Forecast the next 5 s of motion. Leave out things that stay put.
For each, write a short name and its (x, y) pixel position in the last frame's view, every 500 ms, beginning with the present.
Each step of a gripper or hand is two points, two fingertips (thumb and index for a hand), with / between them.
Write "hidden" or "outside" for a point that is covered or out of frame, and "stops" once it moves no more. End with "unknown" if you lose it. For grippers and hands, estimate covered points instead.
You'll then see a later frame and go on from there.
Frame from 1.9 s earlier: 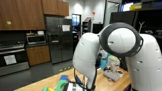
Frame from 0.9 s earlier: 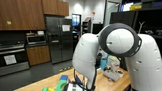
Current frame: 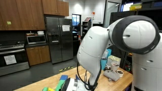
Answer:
gripper: (71, 81)/(63, 86) (72, 79)/(63, 84) (70, 81)/(61, 87) (68, 88)/outside outside outside (63, 90)/outside (60, 85)/outside (60, 85)/(50, 90) (59, 84)/(49, 88) (60, 82)/(50, 85)

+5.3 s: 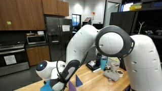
gripper: (60, 82)/(51, 84) (61, 84)/(52, 85) (61, 85)/(52, 86) (60, 87)/(52, 87) (61, 85)/(53, 85) (62, 85)/(53, 85) (62, 86)/(53, 86) (62, 87)/(54, 87) (62, 88)/(54, 88) stops

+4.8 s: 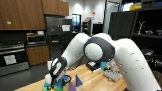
green arch block: (60, 86) (60, 86) (59, 86) (56, 86) (54, 86) (54, 85) (53, 86) (53, 87) hidden hidden hidden
green cylinder block: (45, 90) (45, 90) (43, 90) (41, 90) stops
yellow block: (51, 90) (50, 90) (49, 90) (47, 90) stops
gripper: (62, 88)/(54, 88) (60, 89)/(56, 89) (59, 88)/(55, 88) (57, 86)/(52, 86) (55, 85)/(51, 85) (55, 84)/(51, 83) (55, 85)/(51, 84) (54, 86)/(49, 86) outside/(46, 90) outside outside

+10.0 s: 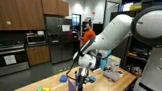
purple triangular block: (72, 87) (71, 87) (69, 88) (67, 89) (65, 90) stops
hand on the left: (80, 37)/(79, 38) (66, 39)/(65, 40) (47, 42)/(46, 44) outside outside outside outside outside outside outside outside
hand on the right: outside (73, 49)/(73, 50) (55, 53)/(55, 55) (26, 55)/(27, 56) (1, 56)/(2, 57) outside outside outside outside outside outside

